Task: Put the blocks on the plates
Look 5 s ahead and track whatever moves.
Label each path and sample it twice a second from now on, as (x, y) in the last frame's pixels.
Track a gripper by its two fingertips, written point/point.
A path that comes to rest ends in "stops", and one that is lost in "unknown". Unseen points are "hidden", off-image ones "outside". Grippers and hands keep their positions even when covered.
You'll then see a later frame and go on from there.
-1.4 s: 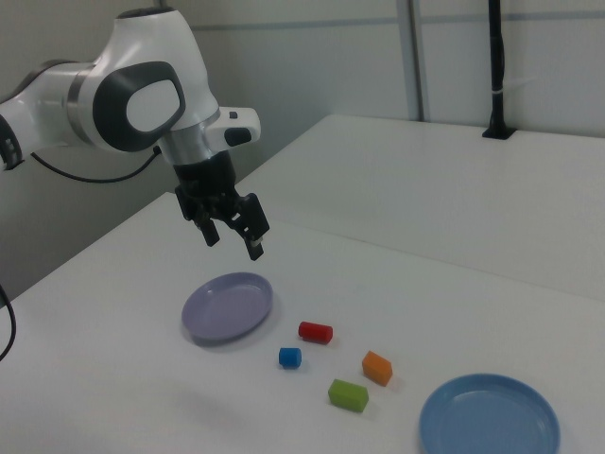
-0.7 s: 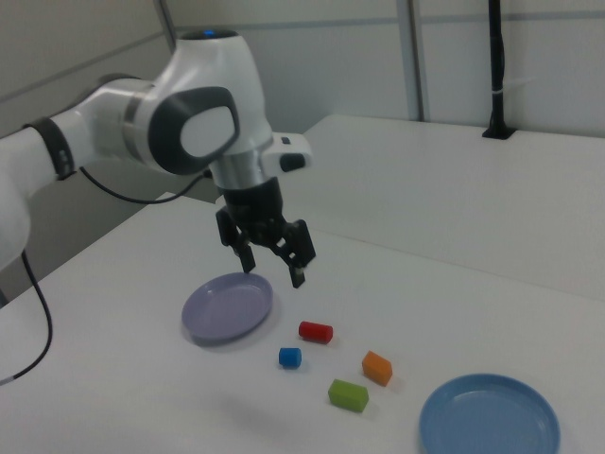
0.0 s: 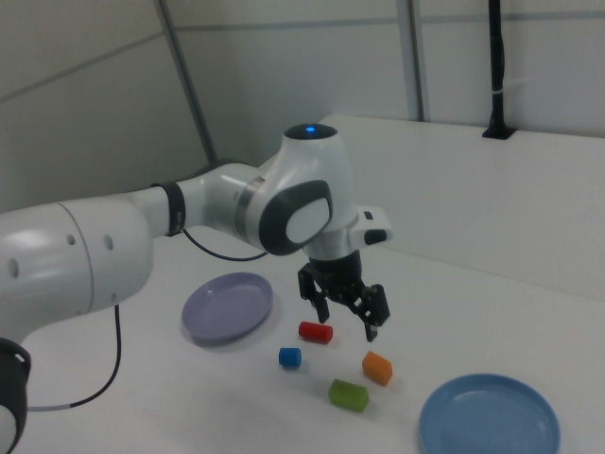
orange block: (377, 368) (378, 369) (379, 370) (397, 371) (436, 379) (467, 409) stops
gripper: (372, 339)/(329, 323) (396, 362)/(353, 345) (400, 375)/(366, 362) (399, 374)/(376, 365) (458, 389)/(433, 376) (484, 416)/(459, 401) (491, 408)/(445, 383) (406, 372)/(363, 353) (359, 399)/(316, 386) (367, 405)/(326, 395) (373, 407)/(329, 396)

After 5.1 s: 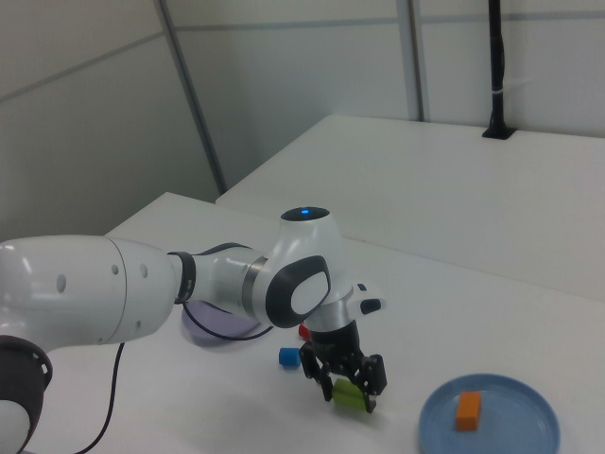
green block: (351, 395) (388, 413) (424, 430) (461, 447) stops
red cylinder: (316, 332) hidden hidden hidden hidden hidden (316, 332) (316, 329) (317, 325) (291, 306) (251, 288)
gripper: (372, 408)/(332, 398) (375, 401)/(344, 393) (445, 411)/(411, 398) outside/(445, 450) (490, 447)/(438, 422) (414, 351)/(370, 333) (338, 328)/(298, 319) (332, 342)/(292, 336) (332, 336)/(305, 329) (323, 303)/(297, 297) (247, 291)/(223, 287)

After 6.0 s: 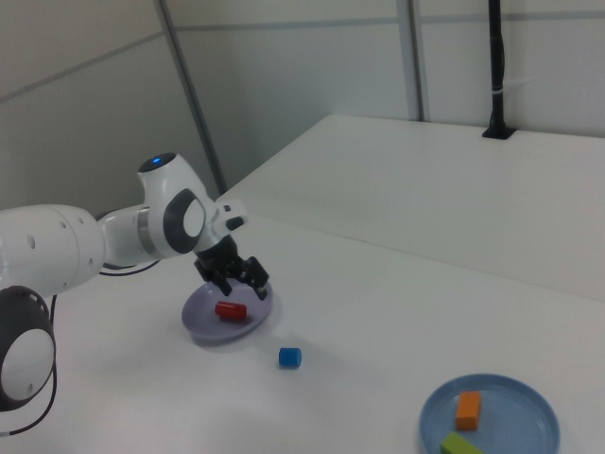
blue cylinder: (290, 358) (290, 358) (287, 349) (279, 331) (271, 312) (264, 306) (256, 299) (255, 297) stops
gripper: (266, 297)/(233, 293) (303, 323)/(265, 323) (315, 358)/(280, 358) (300, 361)/(283, 360) (283, 321)/(266, 320) (235, 304)/(219, 304) (246, 301)/(228, 299) (253, 289)/(220, 285) (256, 280)/(225, 273) (255, 277)/(223, 262) (267, 261)/(231, 243)

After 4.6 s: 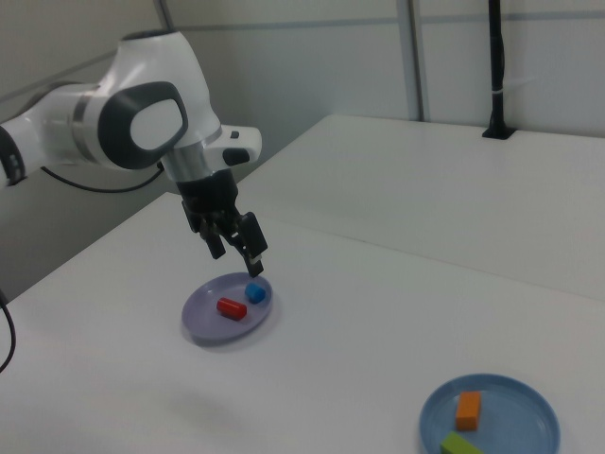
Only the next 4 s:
gripper: (257, 274)/(222, 258) (268, 261)/(232, 243) (276, 263)/(240, 244) (290, 262)/(255, 242) (291, 266)/(256, 247) (298, 260)/(254, 247) (298, 259)/(253, 247) (297, 264)/(253, 251) (292, 262)/(248, 249)

